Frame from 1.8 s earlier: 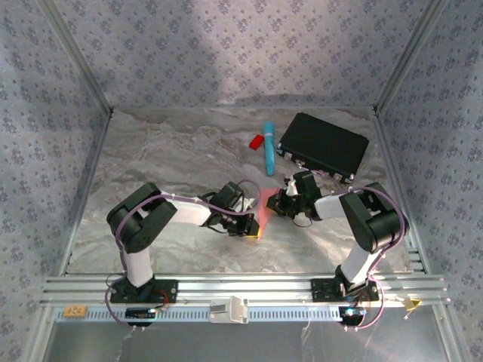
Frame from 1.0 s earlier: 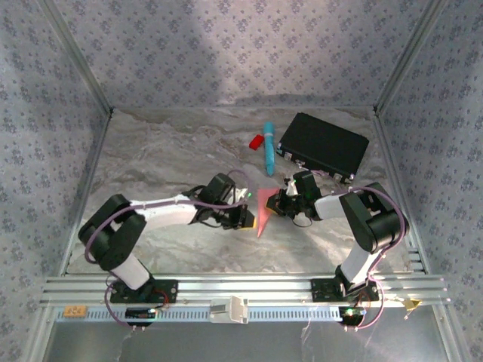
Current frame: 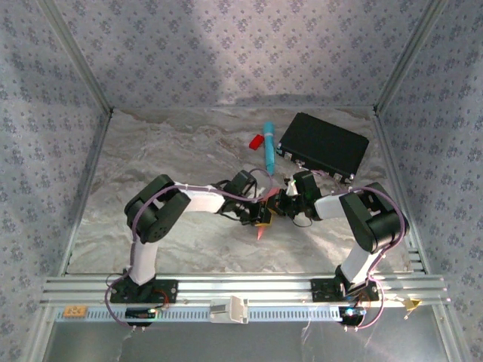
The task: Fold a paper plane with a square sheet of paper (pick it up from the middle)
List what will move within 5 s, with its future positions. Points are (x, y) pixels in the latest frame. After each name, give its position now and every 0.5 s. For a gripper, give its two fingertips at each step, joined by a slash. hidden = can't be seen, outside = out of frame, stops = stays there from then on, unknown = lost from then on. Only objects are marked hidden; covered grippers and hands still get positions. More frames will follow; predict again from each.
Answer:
pink folded paper: (266, 207) (266, 207) (266, 207) (266, 207) (266, 207) (264, 213) (263, 217) stops
robot's left gripper: (270, 224)/(271, 224) (269, 228)/(270, 228) (264, 242)/(265, 242) (264, 225)/(265, 225) (268, 220)/(268, 220) (262, 232)/(262, 232) stops
robot's right gripper: (266, 206)/(266, 206) (266, 206)/(266, 206) (266, 206)/(266, 206) (266, 206)/(266, 206) (266, 206)/(266, 206) (272, 200)/(273, 200) (263, 214)/(263, 214) (265, 217)/(266, 217) (274, 206)/(275, 207) (282, 199)/(283, 200) (282, 191)/(283, 192)

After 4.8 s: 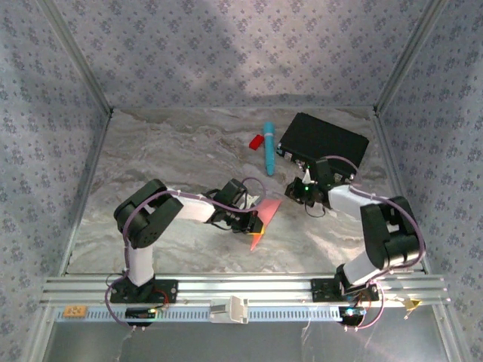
robot's left gripper: (262, 233)/(262, 233) (262, 233)/(262, 233) (262, 233)/(262, 233) (262, 233)/(262, 233) (260, 234)/(260, 234) (263, 235)/(265, 234) (254, 247)/(256, 248) (263, 230)/(265, 230) (264, 226)/(267, 226) (254, 237)/(255, 237) (243, 222)/(244, 222)
robot's right gripper: (286, 193)/(287, 194) (271, 203)/(272, 204) (282, 195)/(283, 196) (265, 204)/(266, 204) (265, 213)/(265, 213) stops

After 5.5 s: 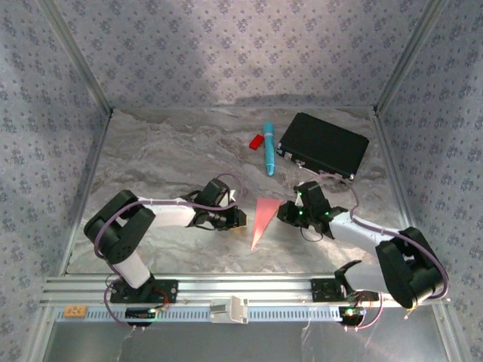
pink folded paper: (263, 217) (263, 217) (263, 217) (264, 216) (260, 210) (247, 196) (229, 204) stops
robot's left gripper: (243, 225)/(246, 224) (249, 227)/(253, 225) (254, 229)/(257, 228) (254, 230)/(258, 229) (259, 231)/(261, 231) (246, 212)/(246, 212) (226, 217)/(226, 217) (225, 220)/(225, 220) stops
robot's right gripper: (278, 214)/(281, 214) (278, 217)/(281, 218) (272, 223)/(274, 224) (269, 228)/(271, 228) (267, 228)/(269, 229) (274, 223)/(275, 224) (274, 218)/(275, 219) stops

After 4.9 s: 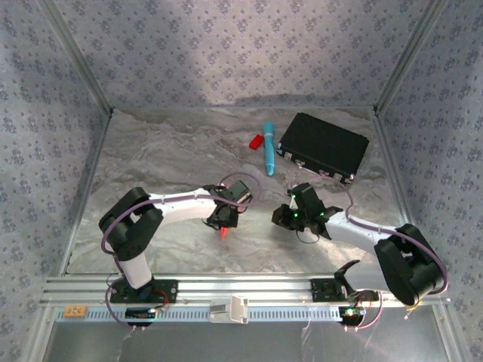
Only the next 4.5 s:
robot's left gripper: (223, 221)/(226, 221) (222, 221)/(230, 222) (223, 221)/(233, 221) (221, 205)/(234, 204) (150, 195)/(177, 187) (123, 184)/(150, 176) (126, 180)/(152, 174) (133, 179)/(158, 174) (136, 176)/(162, 173) (136, 175)/(162, 172)
robot's right gripper: (273, 218)/(275, 219) (273, 218)/(275, 218) (278, 214)/(280, 215) (302, 193)/(311, 197) (320, 182)/(345, 184) (317, 177)/(340, 174) (323, 172)/(348, 173) stops

